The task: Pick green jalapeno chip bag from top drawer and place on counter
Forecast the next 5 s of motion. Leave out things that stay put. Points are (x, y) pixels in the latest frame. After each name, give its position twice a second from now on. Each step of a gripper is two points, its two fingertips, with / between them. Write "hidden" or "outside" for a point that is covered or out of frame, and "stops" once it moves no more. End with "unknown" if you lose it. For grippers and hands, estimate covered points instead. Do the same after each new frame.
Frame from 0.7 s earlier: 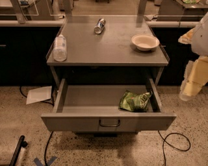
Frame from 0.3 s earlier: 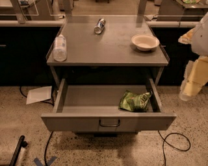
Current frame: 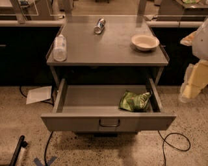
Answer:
robot gripper: (184, 101)/(181, 42) (171, 112)/(177, 63) (156, 113)/(165, 75) (144, 110)/(154, 81) (141, 109)/(150, 84) (138, 109)/(146, 88) (135, 111)/(143, 91) (132, 112)/(139, 92) (132, 113)/(137, 95) (133, 113)/(137, 99) (133, 111)/(136, 101)

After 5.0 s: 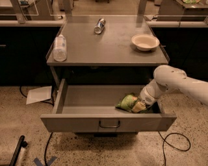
green jalapeno chip bag: (133, 104) (132, 99) (131, 93) (124, 71) (121, 59) (116, 52) (110, 51) (109, 52) (109, 52) (109, 53) (109, 54)
robot gripper: (133, 111)/(136, 101) (132, 105)/(135, 95) (131, 98)/(134, 89) (124, 76)/(128, 65) (121, 64)/(125, 52) (117, 57)/(120, 45) (110, 56)/(113, 46) (108, 57)/(111, 48) (108, 57)/(111, 48) (108, 58)/(112, 47) (107, 62)/(112, 47)

